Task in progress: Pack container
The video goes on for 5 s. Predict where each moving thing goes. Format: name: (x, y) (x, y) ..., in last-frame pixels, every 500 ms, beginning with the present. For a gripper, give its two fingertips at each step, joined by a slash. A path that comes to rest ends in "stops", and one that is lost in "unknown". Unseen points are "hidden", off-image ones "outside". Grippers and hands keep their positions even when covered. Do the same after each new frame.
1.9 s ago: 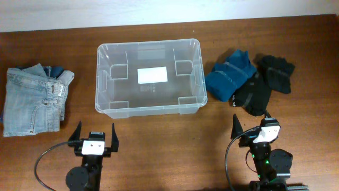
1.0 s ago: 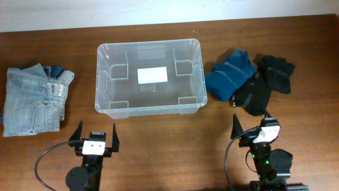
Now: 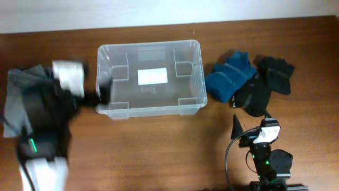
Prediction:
light blue folded jeans: (35, 100) (35, 100) (35, 100) (35, 100) (38, 99) (53, 69) (91, 66) (125, 64) (130, 70) (130, 85) (129, 85)
robot's left gripper: (79, 73)/(110, 79) (46, 50)/(76, 46) outside/(13, 75) (7, 103)/(28, 92) (23, 92)/(24, 91) (47, 54)/(48, 53) (66, 20)/(68, 18) (122, 39)/(124, 38) (127, 45)/(129, 43) (118, 55)/(140, 38) (112, 67)/(115, 67)

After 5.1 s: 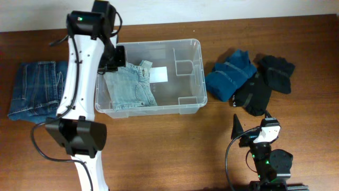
dark blue folded jeans: (40, 91) (40, 91) (40, 91) (40, 91) (40, 91) (40, 91) (40, 91) (43, 91) (55, 87) (55, 63) (94, 49)
robot's left gripper: (116, 70)/(116, 70) (117, 95)/(117, 95) (119, 95)/(119, 95) (118, 85)/(118, 85) (46, 58)/(75, 48) outside/(7, 65) (2, 93)/(21, 81) (16, 97)/(34, 86) (38, 85)/(40, 83) (23, 54)/(26, 50) (80, 32)/(84, 29)

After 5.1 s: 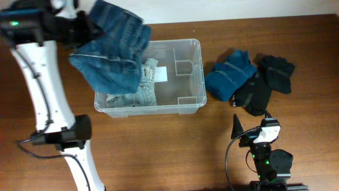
clear plastic bin: (150, 77) (150, 77) (138, 79) (131, 80) (128, 80) (126, 80) (126, 80) (126, 80) (129, 80) (144, 79) (145, 81)
light blue folded jeans: (130, 84) (130, 84) (118, 87) hidden hidden hidden hidden hidden hidden hidden hidden
dark blue folded jeans: (113, 49) (133, 71) (123, 83) (114, 87) (113, 87) (109, 87) (109, 87) (109, 87) (113, 86) (127, 84) (127, 85)
robot's left gripper: (100, 34)/(104, 31) (132, 53)/(137, 52) (115, 67)/(120, 66) (89, 66)/(108, 66) (84, 79)/(102, 75) (83, 66)/(101, 62) (140, 49)/(159, 50) (151, 59)/(168, 60) (161, 67)/(178, 71) (178, 82)/(193, 90) (177, 94)/(191, 104)

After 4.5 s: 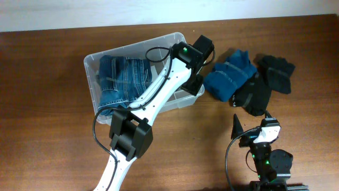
robot's left gripper: (178, 82)/(194, 90) (176, 94)/(191, 103) (177, 88)/(192, 98) (155, 46)/(178, 53) (99, 35)/(126, 33) (88, 36)/(117, 32) stops
robot's right gripper: (236, 115)/(263, 113) (236, 115)/(263, 113) (236, 115)/(263, 113) (236, 115)/(263, 113) (236, 115)/(263, 113) (236, 115)/(263, 113) (236, 115)/(263, 113) (238, 112)/(266, 111) (238, 113)/(268, 110) (238, 97)/(267, 98) (248, 83)/(280, 84)

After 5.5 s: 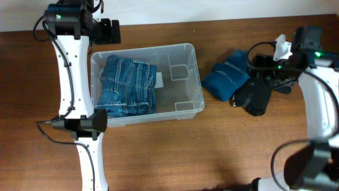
teal taped clothing bundle: (229, 76) (229, 76) (229, 76) (228, 75) (229, 56) (205, 53) (179, 81) (174, 88) stops
robot's left gripper: (89, 37)/(118, 35) (68, 39)/(98, 35) (50, 44)/(80, 37) stops
robot's right gripper: (248, 70)/(272, 76) (224, 58)/(246, 66) (230, 63)/(250, 74) (232, 74)/(238, 77) (237, 59)/(237, 59) (199, 49)/(199, 49) (174, 74)/(192, 74) (203, 49)/(227, 50) (266, 79)/(289, 88) (255, 98)/(265, 102) (258, 101)/(259, 101)

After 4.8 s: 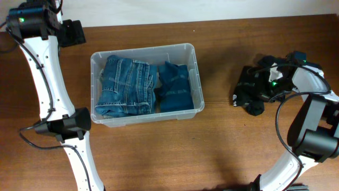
large black clothing bundle: (251, 91) (257, 78) (247, 70) (202, 50) (177, 79) stops
small black clothing bundle: (277, 74) (277, 73) (274, 74) (273, 74) (273, 74) (273, 74) (273, 74) (273, 74) (273, 73) (277, 71) (236, 42)
robot's right gripper: (259, 99)/(259, 99) (264, 84)/(265, 84) (252, 75)/(253, 75) (206, 59)/(207, 59) (181, 84)/(185, 83) (179, 59)/(205, 56) (275, 54)/(301, 65) (277, 81)/(297, 88) (283, 86)/(287, 87) (286, 84)/(286, 84) (259, 46)/(259, 46)

